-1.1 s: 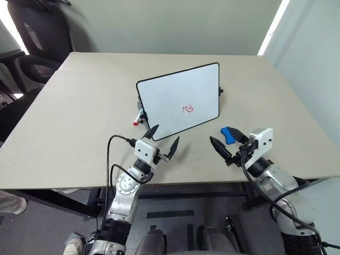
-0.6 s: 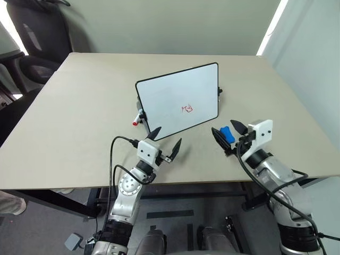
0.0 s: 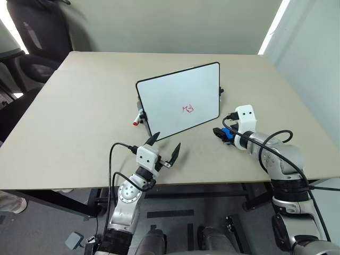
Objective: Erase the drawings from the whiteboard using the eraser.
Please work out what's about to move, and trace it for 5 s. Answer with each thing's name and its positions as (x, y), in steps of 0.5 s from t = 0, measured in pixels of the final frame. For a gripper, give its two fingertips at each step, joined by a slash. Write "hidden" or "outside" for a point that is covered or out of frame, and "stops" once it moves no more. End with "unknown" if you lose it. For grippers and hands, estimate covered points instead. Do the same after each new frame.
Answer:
blue whiteboard eraser: (228, 135) (228, 135) (228, 135) (217, 126) (189, 104) (185, 110) (185, 116) (185, 114) (187, 111) (190, 119) (185, 102)
right gripper: (213, 129)/(232, 126) (219, 134)/(233, 132) (223, 135)/(232, 133) (212, 127)/(221, 125) (185, 104)/(193, 101) (181, 112)/(189, 108) (180, 120)/(189, 116) (181, 117)/(189, 113) (183, 114)/(192, 110) (185, 122)/(194, 118) (181, 105)/(190, 101)

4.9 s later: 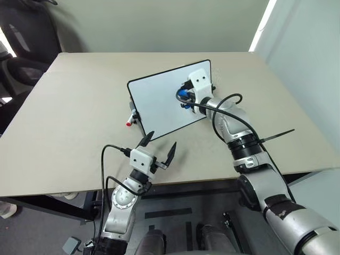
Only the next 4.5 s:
blue whiteboard eraser: (185, 99) (187, 111) (187, 112) (186, 107) (188, 107) (189, 97) (188, 108) (197, 111) (215, 118) (228, 134)
right gripper: (181, 103)/(189, 99) (183, 115)/(191, 111) (183, 114)/(191, 111) (182, 108)/(190, 105) (184, 107)/(192, 105) (185, 97)/(193, 94) (183, 108)/(192, 106) (192, 111)/(201, 109) (209, 117)/(219, 115) (222, 132)/(232, 130)

